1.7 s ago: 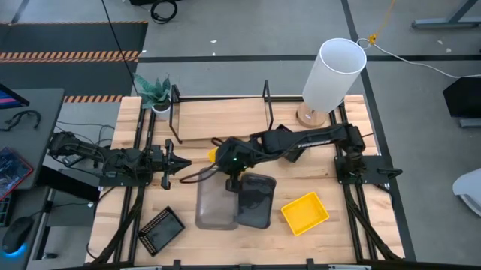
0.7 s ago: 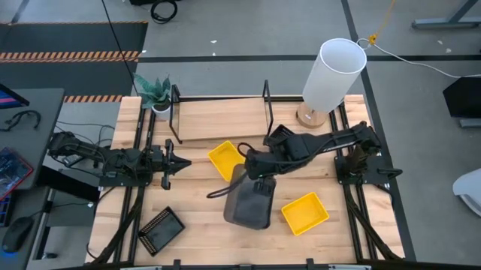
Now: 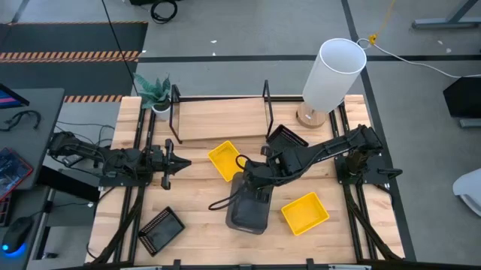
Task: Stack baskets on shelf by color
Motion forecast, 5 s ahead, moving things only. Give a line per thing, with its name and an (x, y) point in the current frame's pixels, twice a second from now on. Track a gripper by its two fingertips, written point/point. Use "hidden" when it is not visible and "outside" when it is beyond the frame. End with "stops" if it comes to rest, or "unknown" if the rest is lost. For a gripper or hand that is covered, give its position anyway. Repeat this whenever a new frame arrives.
translucent gray basket: (250, 203) (252, 201) (253, 199) (253, 201) (253, 201) (253, 201) (256, 194) (262, 180) stops
dark gray basket: (254, 201) (254, 201) (254, 201) (253, 202) (253, 202) (253, 202) (256, 195) (262, 182) stops
robot's right gripper: (255, 176)/(255, 176) (260, 179)/(260, 178) (258, 180)/(260, 173) (247, 187)/(249, 178) (243, 219)/(245, 209) (247, 222)/(248, 212) (260, 186)/(262, 178) (262, 162)/(264, 155) (255, 196)/(256, 189) (257, 207)/(258, 195) (256, 210)/(257, 199)

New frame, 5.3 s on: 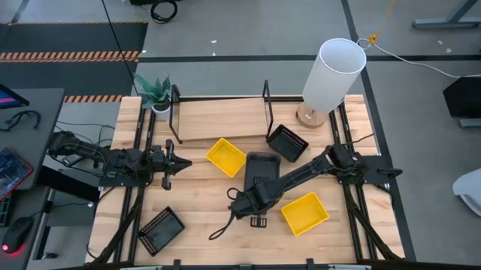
translucent gray basket: (262, 178) (268, 174) (262, 164) (254, 134) (251, 114) (251, 110) stops
dark gray basket: (262, 179) (268, 176) (262, 165) (254, 135) (251, 116) (251, 111) stops
robot's right gripper: (257, 207)/(258, 200) (264, 201)/(264, 200) (262, 190)/(262, 189) (251, 162)/(251, 161) (246, 137)/(246, 136) (249, 134)/(249, 133) (247, 134)/(248, 129) (249, 131)/(250, 125) (245, 132)/(246, 126) (239, 161)/(237, 154) (238, 174)/(233, 165)

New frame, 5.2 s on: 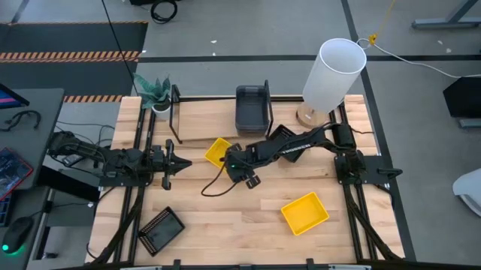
yellow basket: (225, 157) (228, 163) (234, 174) (253, 201) (277, 216) (295, 214) (303, 213) (303, 213) (302, 215) (300, 217) (300, 218)
robot's right gripper: (238, 174)/(234, 167) (238, 172)/(238, 171) (235, 193)/(235, 192) (250, 220)/(250, 220) (259, 228)/(259, 228) (275, 229)/(275, 229) (285, 223)/(286, 223) (284, 221)/(284, 221) (284, 222)/(285, 221) (281, 225)/(288, 222) (277, 226)/(285, 222)

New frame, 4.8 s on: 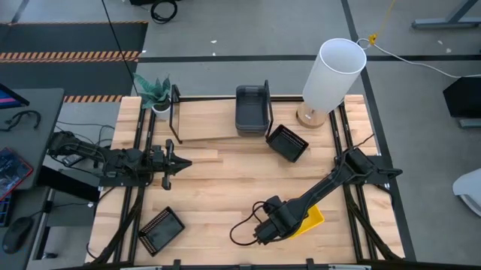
yellow basket: (300, 218) (299, 218) (274, 204) (245, 187) (231, 162) (221, 135) (217, 119) (222, 119) (223, 119) (221, 119) (219, 120)
yellow basket: (300, 218) (299, 218) (274, 205) (245, 188) (231, 163) (220, 136) (216, 120) stops
robot's right gripper: (277, 227)/(285, 222) (278, 224)/(282, 222) (260, 218)/(260, 217) (243, 206)/(243, 205) (218, 173)/(218, 172) (214, 145)/(214, 144) (213, 133)/(213, 132) (217, 135)/(217, 134) (218, 137)/(218, 131) (219, 137)/(220, 131) (213, 130)/(215, 123)

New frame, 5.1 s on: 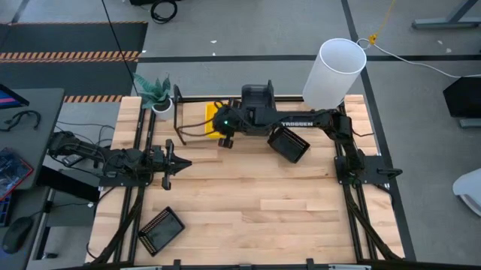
robot's right gripper: (218, 126)/(220, 120) (229, 128)/(229, 122) (225, 135)/(224, 128) (228, 136)/(227, 130) (229, 136)/(229, 135) (230, 134)/(230, 134) (233, 136)/(234, 134) (233, 135)/(233, 133) (233, 134)/(234, 126) (234, 134)/(235, 126) (247, 149)/(248, 141)

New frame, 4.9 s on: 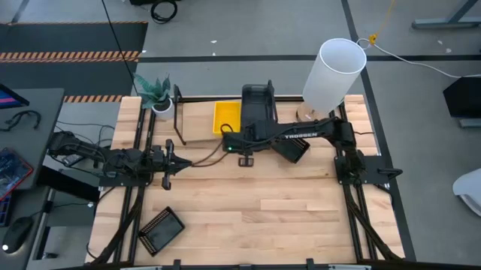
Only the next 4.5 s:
black perforated basket: (162, 231) (162, 231) (162, 231) (162, 231) (162, 231) (162, 231) (162, 231) (163, 232) (219, 206) (256, 182)
robot's left gripper: (192, 162)/(192, 164) (192, 162)/(192, 164) (192, 162)/(192, 164) (192, 163)/(192, 164) (185, 182)/(185, 183) (183, 210)/(183, 212) (179, 213)/(176, 223) (179, 214)/(177, 218) (214, 188)/(214, 188) (248, 171)/(248, 171)
robot's right gripper: (241, 144)/(241, 136) (254, 164)/(255, 156) (265, 141)/(267, 132) (284, 148)/(284, 137) (283, 148)/(284, 138) stops

